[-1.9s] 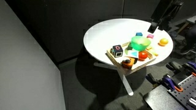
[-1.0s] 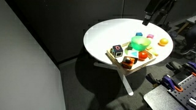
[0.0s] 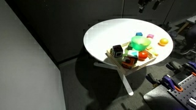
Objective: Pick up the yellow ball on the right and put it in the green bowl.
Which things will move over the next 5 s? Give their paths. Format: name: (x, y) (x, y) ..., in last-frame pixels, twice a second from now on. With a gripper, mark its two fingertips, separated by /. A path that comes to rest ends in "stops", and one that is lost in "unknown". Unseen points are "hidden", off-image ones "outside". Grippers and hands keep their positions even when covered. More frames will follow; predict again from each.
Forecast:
gripper: (154, 10)/(141, 13) (157, 12)/(145, 15) (164, 15)/(151, 18) (168, 17)/(155, 19) (167, 20)/(155, 21) (167, 21)/(155, 22) (167, 21)/(155, 22) (170, 21)/(158, 22) (165, 26)/(155, 27) (162, 32)/(152, 33) (161, 35)/(151, 36)

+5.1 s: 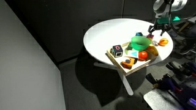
yellow ball: (149, 40) (149, 40) (149, 40) (148, 40) (148, 39) (149, 38) (151, 34) (153, 29) (153, 29) (153, 30) (153, 31)
gripper: (161, 36)/(151, 36) (158, 37)/(148, 37) (155, 39)/(145, 39) (153, 39)/(144, 39) (151, 39)/(145, 39) (152, 38)/(146, 37) (154, 32)/(147, 32) (156, 27)/(150, 28) (157, 27)/(150, 28) (157, 29)/(150, 31) (157, 30)/(150, 32)

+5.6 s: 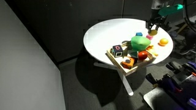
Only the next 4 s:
yellow ball: (153, 32) (150, 36) (146, 43) (141, 46) (143, 46) stops
gripper: (156, 31)/(150, 33) (154, 34)/(147, 36) (155, 34)/(146, 38) (157, 32)/(147, 36) (161, 28)/(151, 31) (170, 25)/(158, 28) (181, 22)/(168, 26) (185, 17)/(172, 22) (186, 15)/(172, 19)

